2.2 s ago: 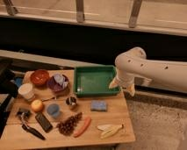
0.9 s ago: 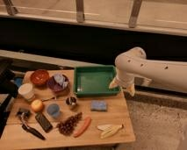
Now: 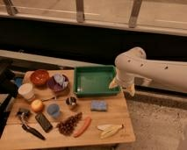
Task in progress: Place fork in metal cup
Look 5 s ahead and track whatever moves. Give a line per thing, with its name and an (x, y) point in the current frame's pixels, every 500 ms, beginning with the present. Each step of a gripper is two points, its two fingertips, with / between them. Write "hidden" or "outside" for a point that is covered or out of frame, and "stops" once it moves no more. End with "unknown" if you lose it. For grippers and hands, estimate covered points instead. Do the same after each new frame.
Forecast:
robot's right gripper: (113, 87)/(134, 94) (109, 87)/(131, 92) (89, 85)/(110, 87) (87, 85)/(109, 87) (76, 81)/(98, 82) (56, 81)/(78, 79) (51, 83)/(73, 80) (48, 84)/(69, 81) (45, 88)/(65, 86) (43, 88)/(64, 86) (47, 92)/(67, 91)

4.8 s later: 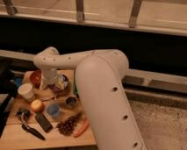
robot's right gripper: (45, 90)/(65, 88) (51, 95)/(70, 95) (50, 96)/(69, 96) (49, 97)/(67, 95) (49, 97)/(66, 94) (55, 96)/(61, 95) (57, 96)/(61, 96) (56, 95)/(64, 93) (50, 95)/(69, 92) (50, 96)/(69, 93) (50, 98)/(69, 96)

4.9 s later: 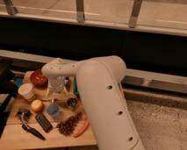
metal fork: (47, 100) (47, 100) (47, 99) (46, 97) (48, 91) (54, 86) (64, 81) (72, 80) (72, 88) (77, 97) (79, 97)
robot's right gripper: (50, 97)/(69, 95) (49, 101)/(68, 98) (54, 101)/(62, 100) (57, 99)/(58, 99) (58, 93)/(59, 93) (62, 86)/(63, 85) (69, 80)/(70, 79) (77, 76)/(78, 76) (81, 81)/(82, 81) (87, 89)/(88, 89) (88, 89)/(90, 89)

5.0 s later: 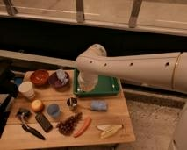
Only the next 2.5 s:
metal fork: (79, 97) (78, 98) (77, 99) (76, 99) (73, 100) (70, 100)
metal cup: (72, 104) (72, 104) (72, 104) (71, 103) (69, 103) (67, 103)
robot's right gripper: (88, 89)/(90, 89) (88, 90)/(89, 90) (86, 94)/(87, 94) (82, 96)/(86, 97) (74, 96)/(89, 98) (69, 94)/(89, 96)

